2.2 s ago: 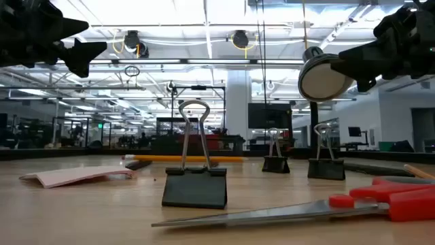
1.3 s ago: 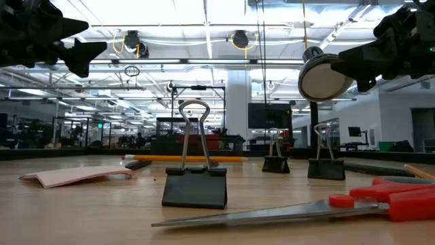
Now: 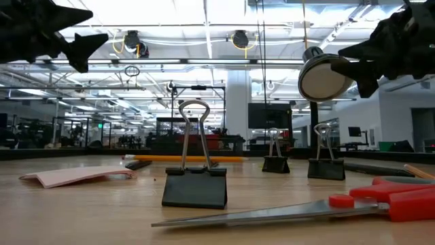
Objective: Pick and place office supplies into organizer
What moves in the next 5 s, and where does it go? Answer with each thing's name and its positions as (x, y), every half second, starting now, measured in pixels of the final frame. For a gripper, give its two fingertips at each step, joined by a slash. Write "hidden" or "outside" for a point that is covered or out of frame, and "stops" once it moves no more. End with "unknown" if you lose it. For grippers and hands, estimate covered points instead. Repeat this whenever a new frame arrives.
robot's left gripper: (109, 36)/(93, 14) (110, 30)/(95, 3) (116, 54)/(111, 30) (122, 74)/(118, 52) (122, 78)/(119, 58) (122, 79)/(119, 58) (121, 83)/(118, 62) (120, 87)/(118, 66) (120, 89)/(117, 67) (119, 90)/(117, 69) (118, 93)/(117, 73)
robot's right gripper: (338, 63)/(332, 76) (349, 62)/(339, 77) (350, 77)/(340, 91) (324, 64)/(315, 75) (248, 49)/(245, 57) (189, 72)/(194, 76) (182, 86)/(186, 91) (167, 128)/(171, 127) (168, 135)/(172, 135) (169, 161)/(173, 158) (174, 164)/(175, 163)

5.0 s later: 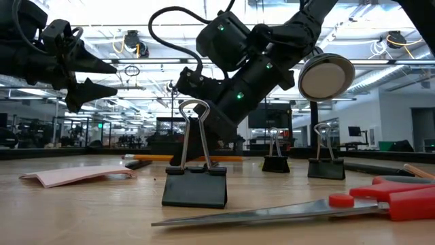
orange pencil: (185, 159) (179, 149) (164, 122) (156, 89) (157, 81) (157, 80) (158, 81) stops
robot's left gripper: (118, 93)/(117, 73) (120, 90)/(119, 70) (123, 57)/(118, 32) (123, 69)/(119, 46) (123, 74)/(121, 52) (129, 73)/(128, 51) (135, 76)/(135, 55) (138, 71)/(138, 60) (137, 59)/(137, 58) (137, 58)/(137, 57) (137, 61)/(137, 61)
robot's right gripper: (174, 164)/(175, 163) (165, 152)/(166, 152) (149, 119)/(150, 120) (145, 84)/(146, 84) (148, 76)/(149, 77) (148, 77)/(149, 78) (148, 77)/(149, 78) (148, 77)/(149, 78) (148, 79)/(150, 81) (169, 97)/(172, 98) (219, 79)/(222, 81)

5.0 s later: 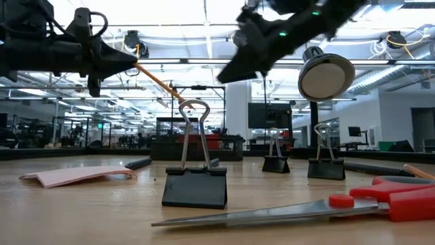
orange pencil: (160, 83) (163, 76) (160, 65) (169, 95) (174, 92) (169, 95) (167, 111) (170, 122) (183, 128) stops
robot's left gripper: (137, 61)/(137, 61) (147, 51)/(147, 51) (154, 39)/(154, 38) (171, 68)/(172, 67) (176, 61)/(177, 60) (171, 65)/(172, 64) (175, 87)/(177, 87) (178, 98)/(180, 98) (181, 84)/(188, 79) (191, 33)/(192, 19) (185, 17)/outside
robot's right gripper: (219, 79)/(222, 81) (242, 68)/(244, 72) (245, 73)/(246, 77) (245, 73)/(246, 77) (247, 78)/(248, 82) (247, 79)/(248, 82) (247, 79)/(248, 82) (248, 80)/(249, 84) (249, 85)/(250, 88) (252, 67)/(250, 75) (259, 82)/(258, 87)

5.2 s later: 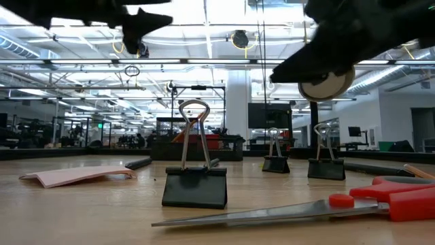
black binder clip: (326, 158) (326, 158) (325, 158) (326, 158) (305, 139) (271, 115) (224, 88) (210, 77) (198, 66) (189, 77) (183, 99)
robot's left gripper: (173, 19)/outside (155, 26)/(151, 10) (155, 28)/(151, 12) (154, 29)/(150, 12) (154, 31)/(150, 14) (155, 29)/(151, 12) (155, 29)/(151, 11) (155, 29)/(151, 11) (155, 29)/(151, 12) (155, 10)/outside (154, 8)/outside
robot's right gripper: (275, 73)/(272, 78) (325, 89)/(320, 94) (324, 117)/(317, 120) (316, 136)/(312, 136) (311, 136)/(310, 135) (260, 90)/(260, 90) (212, 68)/(212, 68) (206, 67)/(206, 67) (194, 49)/(194, 49) (193, 64)/(193, 64) (172, 93)/(172, 93)

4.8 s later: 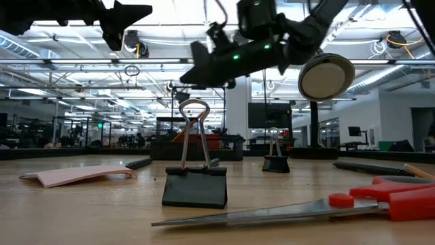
black binder clip: (184, 93) (182, 107) (181, 120) (180, 131) (180, 131) hidden hidden hidden hidden hidden hidden
robot's left gripper: (154, 8)/outside (153, 6)/outside (153, 6)/outside (153, 7)/outside (153, 11)/outside (153, 13)/outside (152, 17)/outside (152, 17)/outside (152, 18)/outside stops
robot's right gripper: (180, 80)/(180, 81) (180, 102)/(180, 102) (179, 123)/(180, 123) (179, 124)/(180, 124) (177, 124)/(181, 124) (175, 114)/(179, 115) (172, 88)/(176, 89) (177, 51)/(180, 53) (204, 19)/(203, 29) (236, 20)/(229, 42) (272, 30)/(261, 57)

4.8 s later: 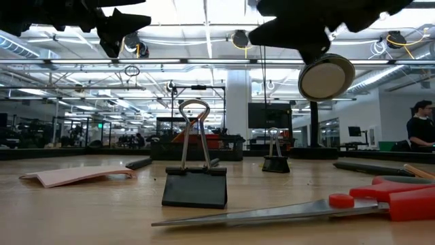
black binder clip: (275, 155) (275, 155) (275, 155) (275, 155) (275, 155) (275, 155) (275, 153) (246, 131) (213, 117) (196, 106) (189, 104)
robot's right gripper: (263, 13)/(255, 40) (268, 73)/(258, 91) (264, 87)/(270, 87) (271, 123)/(279, 125) (263, 135)/(270, 136) (268, 141)/(272, 142) (269, 140)/(269, 140) (241, 120)/(241, 120) (209, 105)/(209, 105) (193, 94)/(193, 94) (188, 90)/(188, 90)

